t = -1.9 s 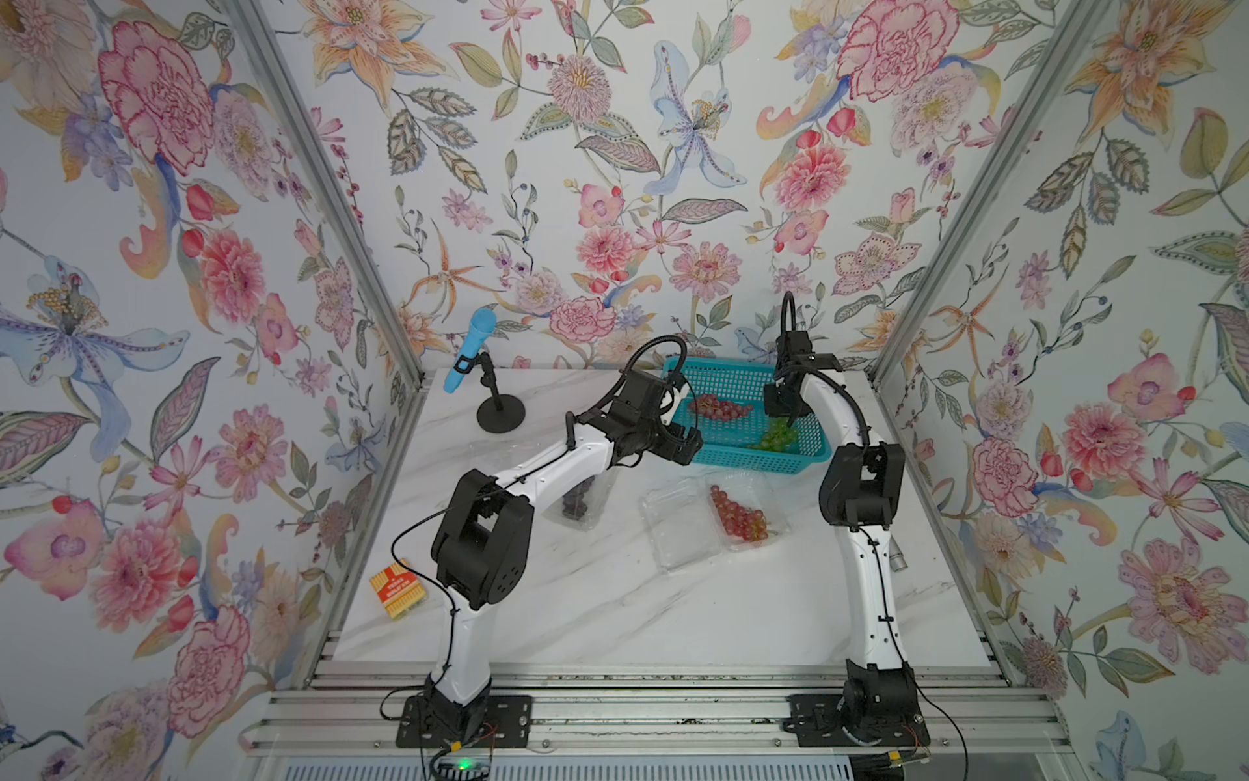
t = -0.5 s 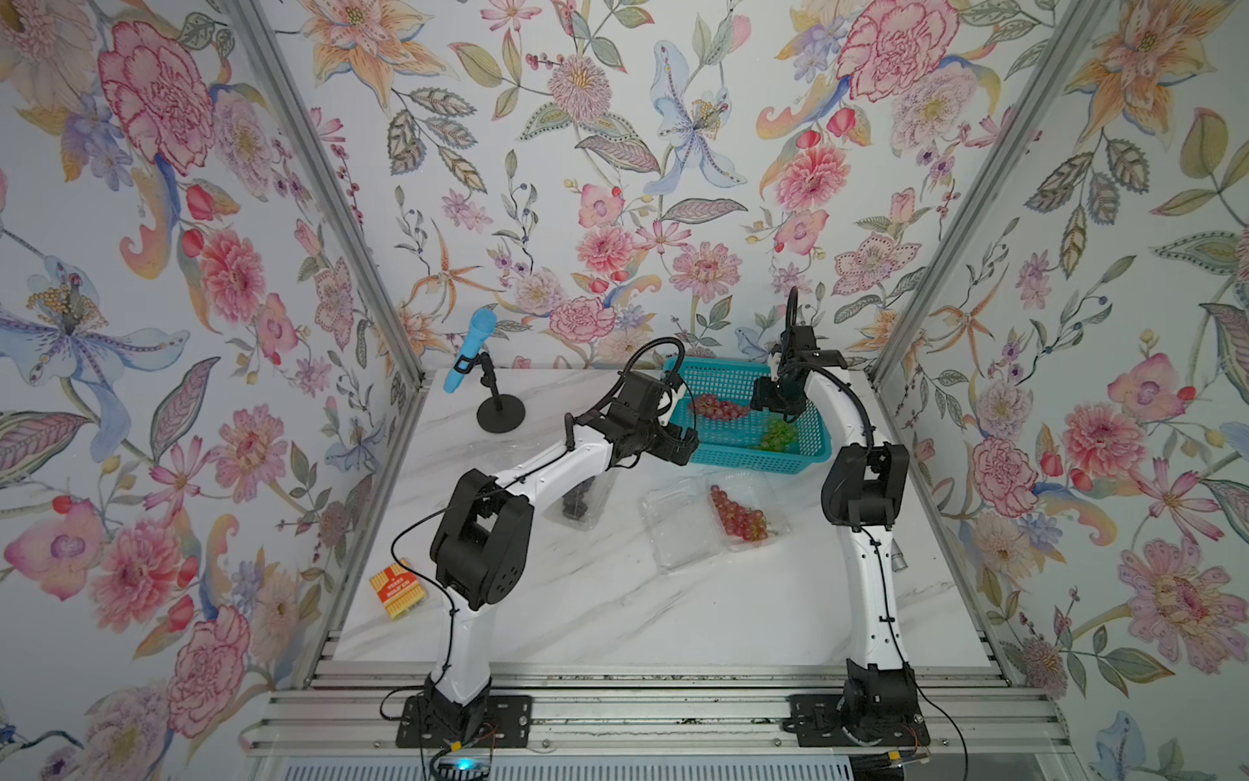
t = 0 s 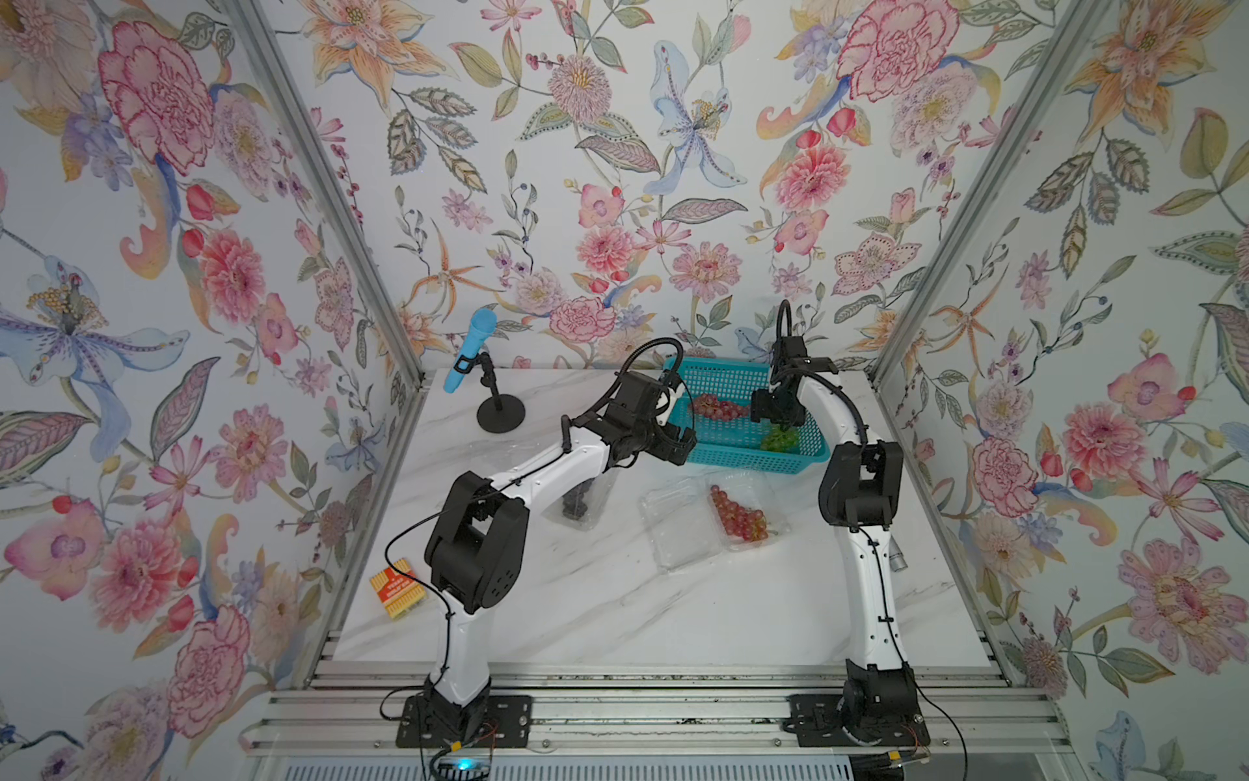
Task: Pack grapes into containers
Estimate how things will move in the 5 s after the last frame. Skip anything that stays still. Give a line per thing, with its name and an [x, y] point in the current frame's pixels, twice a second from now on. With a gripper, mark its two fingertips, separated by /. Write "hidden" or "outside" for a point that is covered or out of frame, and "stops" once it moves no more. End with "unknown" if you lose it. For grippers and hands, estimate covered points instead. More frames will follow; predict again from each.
robot's right gripper: [753, 418]/[781, 421] [747, 423]/[777, 420] [757, 423]/[787, 416] [771, 419]/[800, 411] [782, 407]/[807, 403] [756, 415]/[782, 410] [769, 424]/[795, 413] [782, 418]/[802, 409] [786, 414]/[793, 411] [777, 406]/[778, 406] [764, 389]/[765, 389]

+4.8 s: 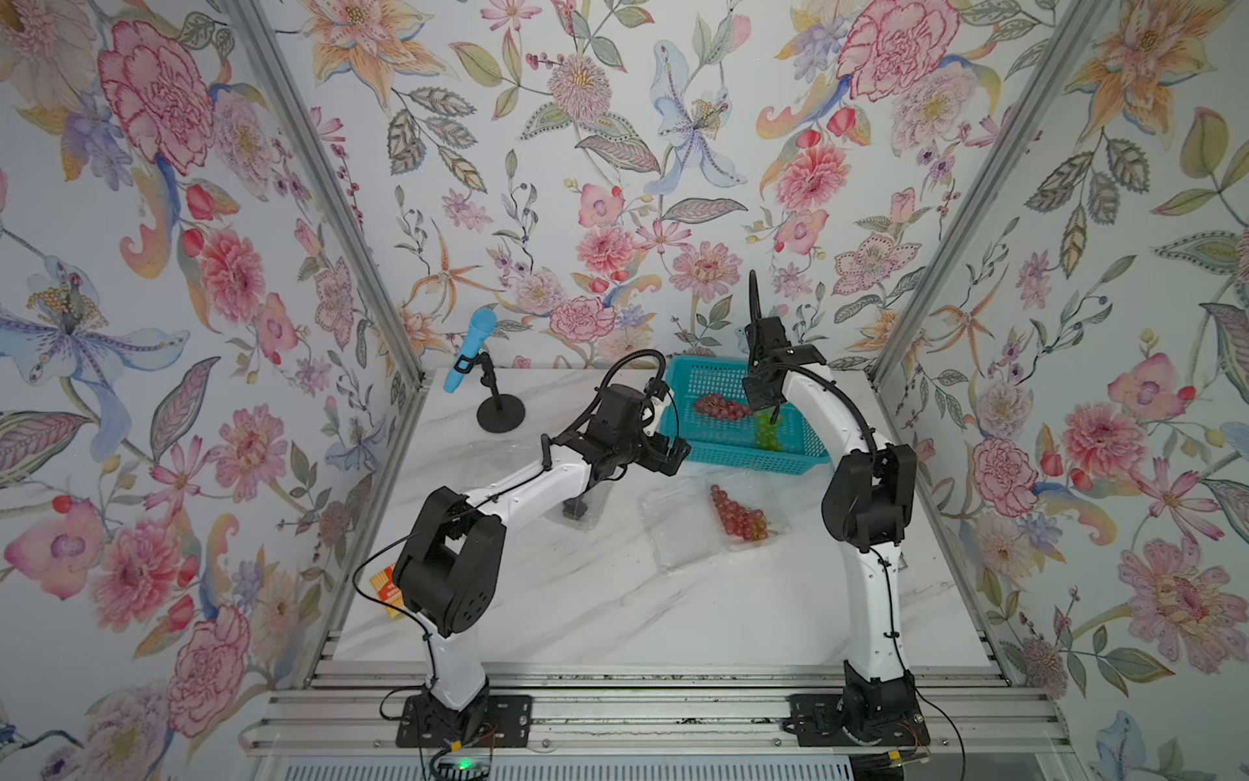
green grape bunch: [767, 426] [750, 424] [743, 460] [742, 506] hidden hidden [738, 498] [740, 500] stops
robot's left gripper: [648, 431]/[688, 449] [639, 434]/[680, 454] [636, 450]/[677, 475] [645, 473]/[686, 500] [651, 472]/[694, 498] [649, 481]/[691, 506] [650, 483]/[691, 509] [649, 486]/[691, 510] [645, 489]/[687, 512] [640, 497]/[683, 517] [633, 519]/[676, 534]
robot's right gripper: [770, 395]/[771, 395] [754, 381]/[755, 381] [749, 430]/[751, 429] [761, 452]/[762, 452] [758, 478]/[759, 478] [733, 491]/[734, 491] [746, 524]/[747, 524] [758, 507]/[786, 508] [748, 488]/[794, 495] [747, 458]/[789, 468] [733, 483]/[777, 486]

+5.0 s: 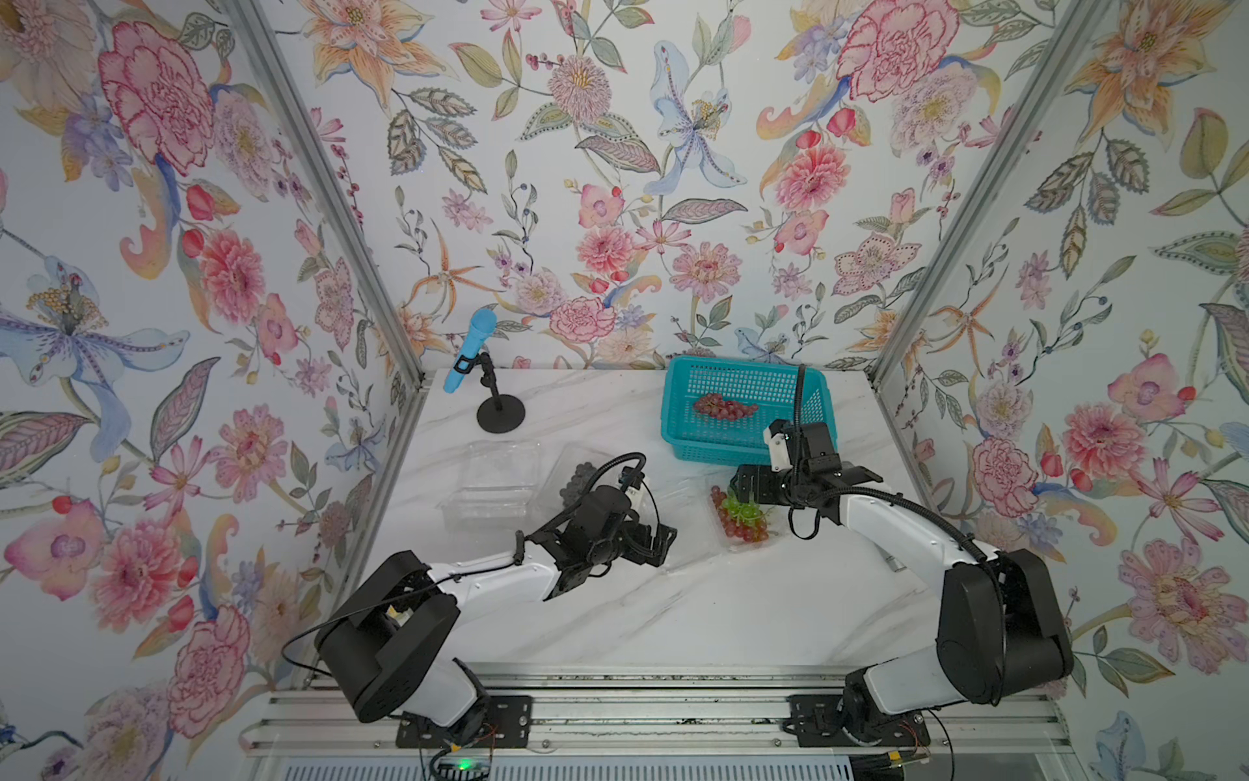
green grape bunch: [742, 508] [740, 506] [738, 504] [733, 504] [728, 502] [718, 499] [706, 495] [683, 493] stops
clear clamshell container for red grapes: [710, 521] [709, 520] [709, 518] [705, 516] [701, 512] [694, 507] [689, 505] [677, 502] stops
large red grape bunch: [738, 519] [736, 519] [734, 519] [730, 519] [726, 518] [714, 516] [702, 514] [681, 514] [679, 515] [675, 515] hidden
robot's left gripper: [633, 519]/[676, 534] [637, 534]/[678, 546] [639, 541]/[680, 550] [643, 535]/[683, 544] [641, 530]/[682, 540] [649, 499]/[691, 512] [652, 482]/[695, 497] [651, 473]/[694, 490] [660, 472]/[702, 489] [675, 490]/[715, 507] [681, 492]/[720, 506]
robot's right gripper: [733, 483]/[777, 486] [741, 501]/[787, 503] [730, 510]/[775, 508] [722, 513]/[766, 513] [718, 513]/[762, 513] [714, 514]/[758, 514] [698, 515]/[740, 514] [665, 513]/[705, 511] [690, 500]/[727, 505] [713, 495]/[750, 505] [717, 491]/[752, 502]

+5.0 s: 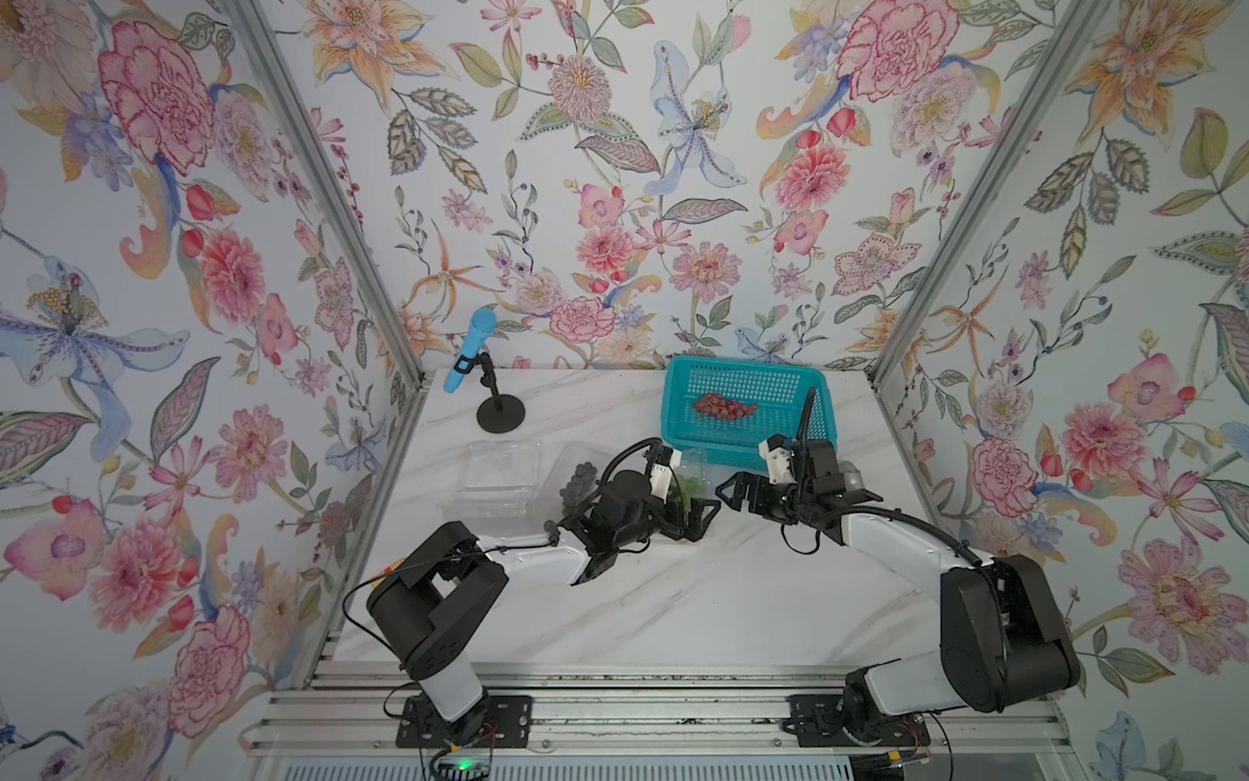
robot's left gripper: [681, 492]/[720, 506] [675, 508]/[713, 521] [669, 513]/[706, 525] [660, 506]/[700, 520] [643, 491]/[684, 504] [642, 488]/[683, 496] [664, 478]/[701, 481] [661, 487]/[698, 490] stops
robot's right gripper: [717, 491]/[752, 502] [710, 491]/[744, 503] [695, 503]/[729, 513] [685, 502]/[719, 511] [662, 505]/[694, 513] [664, 494]/[694, 503] [677, 510]/[706, 520] [679, 515]/[708, 523] [682, 527]/[703, 533] [693, 517]/[707, 524] [688, 519]/[697, 523]

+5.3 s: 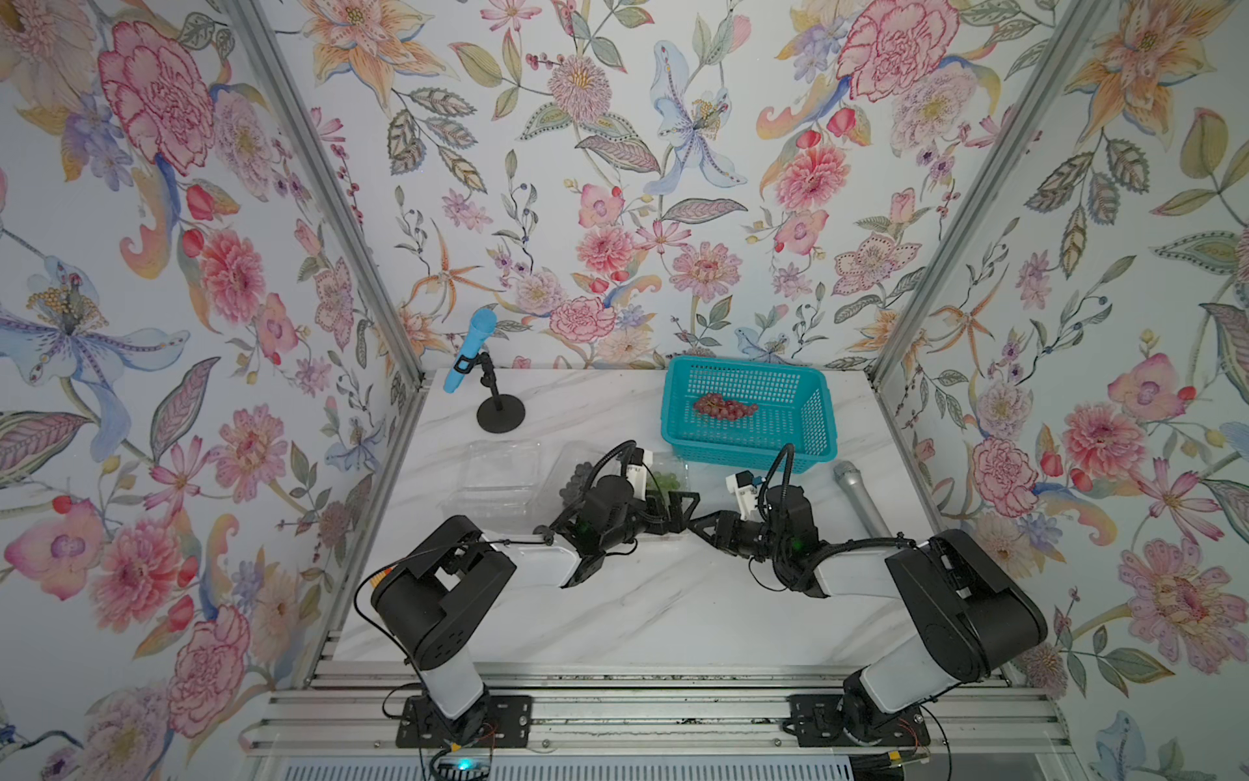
green grape bunch: [663, 490] [663, 490] [661, 488] [658, 486] [656, 485] [656, 484] [656, 484] [653, 484] [646, 488] [638, 492] [625, 490]
clear clamshell container for red grapes: [660, 500] [660, 500] [657, 498] [654, 496] [651, 495] [650, 494] [650, 494] [647, 494] [639, 497] [630, 500] [619, 500]
large red grape bunch: [656, 512] [656, 512] hidden hidden hidden hidden hidden hidden hidden [626, 510] [614, 512]
clear clamshell container with dark grapes: [533, 486] [533, 486] [533, 486] [533, 486] [533, 486] [533, 486] [533, 486] [533, 486] [529, 486] [522, 486] [506, 487]
robot's left gripper: [660, 494]/[697, 497] [660, 494]/[697, 497] [661, 495]/[698, 498] [661, 495]/[698, 498] [661, 496]/[698, 499] [661, 496]/[698, 499] [660, 496]/[697, 500] [654, 489]/[694, 494] [641, 479]/[682, 485] [604, 456]/[645, 459] [599, 465]/[640, 466]
robot's right gripper: [689, 524]/[696, 528] [687, 526]/[692, 530] [683, 526]/[686, 528] [678, 526]/[681, 528] [675, 526]/[678, 527] [674, 526]/[675, 527] [675, 524]/[678, 527] [703, 497]/[724, 510] [677, 489]/[701, 502] [624, 498]/[647, 507] [646, 496]/[670, 508]

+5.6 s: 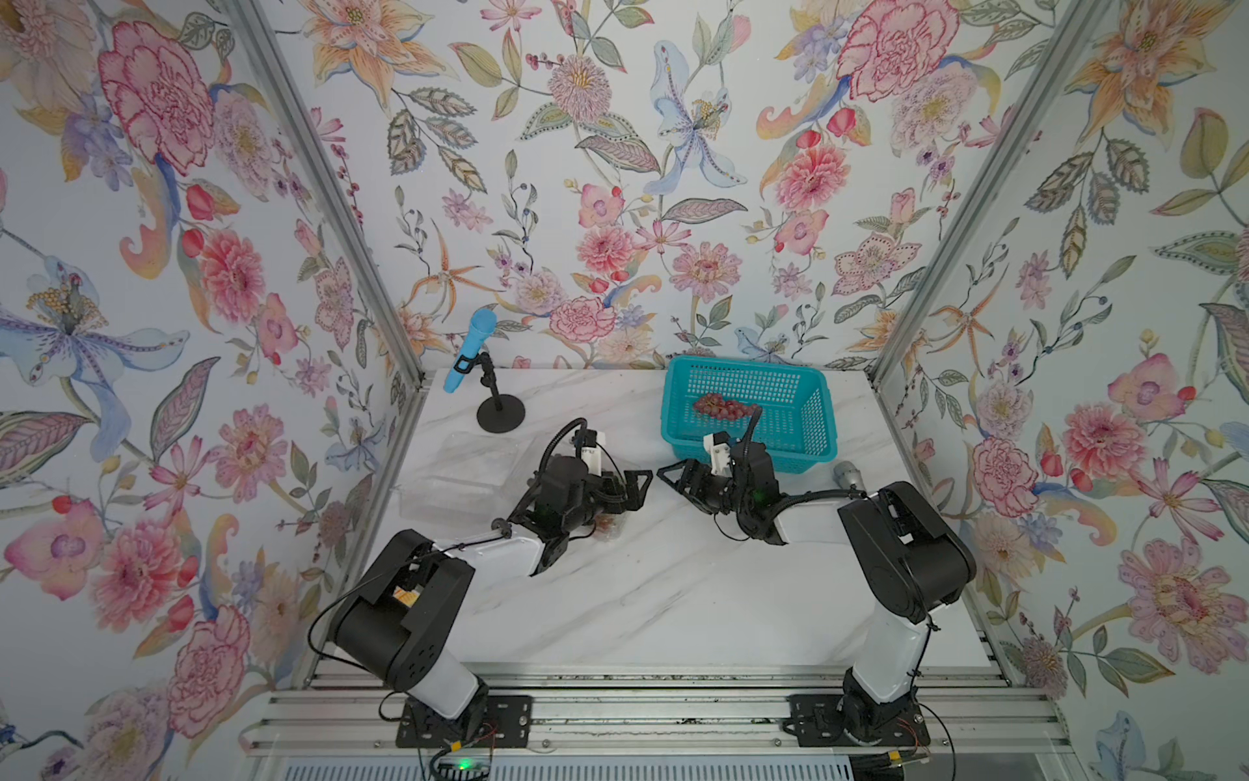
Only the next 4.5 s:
teal plastic basket: [747, 412] [747, 412] [748, 412] [749, 412] [779, 412] stops
robot's left gripper: [613, 474]/[650, 474] [610, 479]/[648, 479] [609, 479]/[647, 479] [603, 487]/[641, 488] [603, 489]/[641, 489] [605, 479]/[644, 481] [602, 483]/[641, 487] [608, 490]/[646, 495] [592, 491]/[630, 493] [580, 490]/[618, 490]
robot's right gripper: [660, 472]/[678, 487] [660, 452]/[692, 469] [667, 400]/[711, 407] [653, 422]/[696, 420] [688, 428]/[731, 429] [671, 424]/[708, 429] [667, 465]/[697, 477] [642, 469]/[667, 485] [621, 467]/[641, 481] [639, 474]/[655, 488]

